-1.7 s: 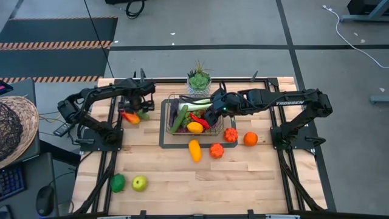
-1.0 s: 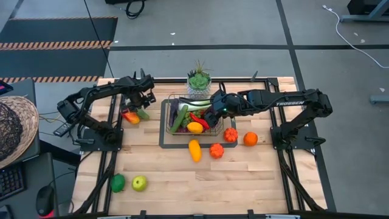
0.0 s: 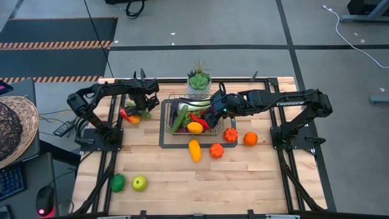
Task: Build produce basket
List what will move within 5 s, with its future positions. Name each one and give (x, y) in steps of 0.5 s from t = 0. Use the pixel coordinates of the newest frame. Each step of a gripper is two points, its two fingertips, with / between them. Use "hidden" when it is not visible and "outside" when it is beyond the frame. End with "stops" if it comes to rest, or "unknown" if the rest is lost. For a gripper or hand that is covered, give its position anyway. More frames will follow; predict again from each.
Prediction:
green cucumber: (139, 111) (146, 111) (152, 108) (155, 102) (170, 96) (184, 102) (190, 115) (188, 116) (186, 118) (184, 119) (185, 122)
robot's left gripper: (140, 116)/(149, 112) (150, 118)/(156, 116) (152, 117)/(157, 117) (152, 105)/(157, 107) (164, 103)/(168, 106) (178, 109)/(179, 115) (183, 105)/(184, 116) (164, 100)/(167, 111) (163, 95)/(167, 105) (164, 97)/(168, 105) (165, 99)/(169, 106)
robot's right gripper: (204, 116)/(213, 107) (204, 116)/(213, 107) (206, 119)/(215, 110) (206, 115)/(215, 107) (208, 117)/(217, 109) (210, 116)/(220, 109) (209, 113)/(219, 107) (223, 116)/(235, 112) (221, 127)/(233, 125) (220, 127)/(228, 127) (222, 124)/(225, 123)

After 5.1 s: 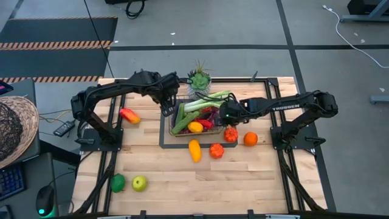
robot's left gripper: (165, 100)/(169, 106) (166, 101)/(169, 107) (166, 102)/(169, 108) (166, 102)/(169, 107) (166, 102)/(169, 107) (165, 102)/(169, 107) (165, 101)/(168, 107) (165, 103)/(168, 108) (167, 110)/(170, 116) (165, 114)/(168, 120) (165, 114)/(168, 120)
robot's right gripper: (221, 123)/(224, 122) (219, 125)/(221, 125) (218, 125)/(221, 125) (217, 130)/(221, 130) (217, 126)/(221, 126) (221, 126)/(225, 126) (224, 127)/(230, 127) (224, 140)/(229, 139) (208, 152)/(212, 148) (205, 147)/(208, 144) (204, 144)/(208, 141)

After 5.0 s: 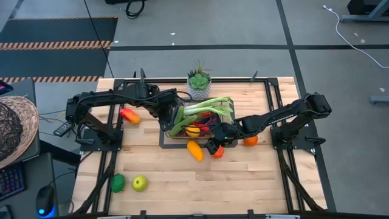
robot's left gripper: (165, 114)/(168, 120) (165, 115)/(168, 121) (158, 114)/(161, 121) (152, 114)/(156, 119) (143, 118)/(147, 122) (139, 120)/(143, 124) stops
robot's right gripper: (204, 144)/(208, 141) (204, 145)/(208, 142) (215, 150)/(219, 147) (235, 146)/(240, 143) (233, 142)/(239, 132) (228, 140)/(237, 128) (227, 140)/(236, 129) (226, 139)/(234, 129) (226, 140)/(233, 131) (226, 145)/(233, 135) (221, 139)/(228, 129)

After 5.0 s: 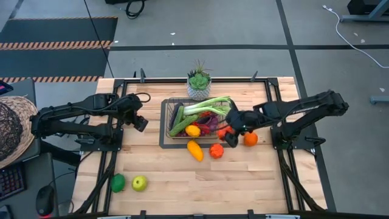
small orange pumpkin: (225, 133) (218, 127) (213, 122) (212, 121) stops
robot's right gripper: (221, 139)/(228, 129) (211, 119)/(221, 112) (210, 118)/(220, 110) (223, 133)/(233, 126) (243, 139)/(257, 134) (244, 142)/(258, 139) (245, 143)/(258, 140) (245, 139)/(257, 135) (245, 140)/(256, 137) (226, 128)/(234, 125) (201, 119)/(209, 115)

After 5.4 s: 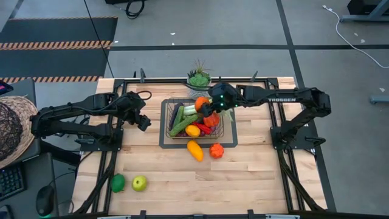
orange: (202, 104) (198, 106) (194, 108) (190, 109) stops
robot's left gripper: (147, 122)/(151, 124) (142, 119)/(148, 122) (124, 114)/(135, 118) (131, 113)/(131, 124) (133, 111)/(131, 122) (134, 111)/(129, 121) (136, 113)/(133, 122) (130, 121)/(126, 129) (132, 115)/(133, 124) (129, 108)/(139, 112) (129, 112)/(140, 111)
robot's right gripper: (198, 111)/(206, 107) (197, 111)/(206, 106) (193, 109)/(201, 106) (194, 115)/(200, 111) (194, 117)/(200, 113) (193, 118)/(200, 114) (193, 118)/(200, 114) (193, 118)/(200, 114) (193, 115)/(201, 111) (194, 116)/(200, 111) (194, 118)/(200, 113)

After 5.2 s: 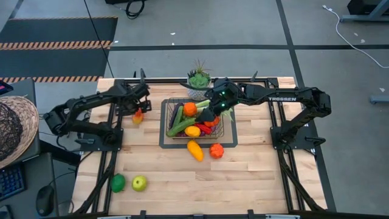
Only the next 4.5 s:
red-yellow mango: (137, 114) (137, 114) (139, 114) (143, 110) (159, 102) (168, 103) (174, 110) (175, 114) (178, 117) (180, 116)
robot's left gripper: (132, 114)/(143, 112) (131, 110)/(142, 109) (133, 114)/(144, 114) (140, 109)/(149, 110) (156, 97)/(163, 97) (167, 105)/(174, 103) (170, 108)/(178, 108) (170, 109)/(179, 111) (175, 113)/(185, 115) (159, 126)/(168, 130)
robot's right gripper: (195, 120)/(200, 115) (196, 121)/(202, 116) (196, 117)/(202, 113) (196, 116)/(202, 111) (197, 103)/(204, 101) (194, 103)/(200, 102) (194, 105)/(199, 104) (193, 109)/(198, 107) (192, 113)/(198, 111) (195, 126)/(200, 123)

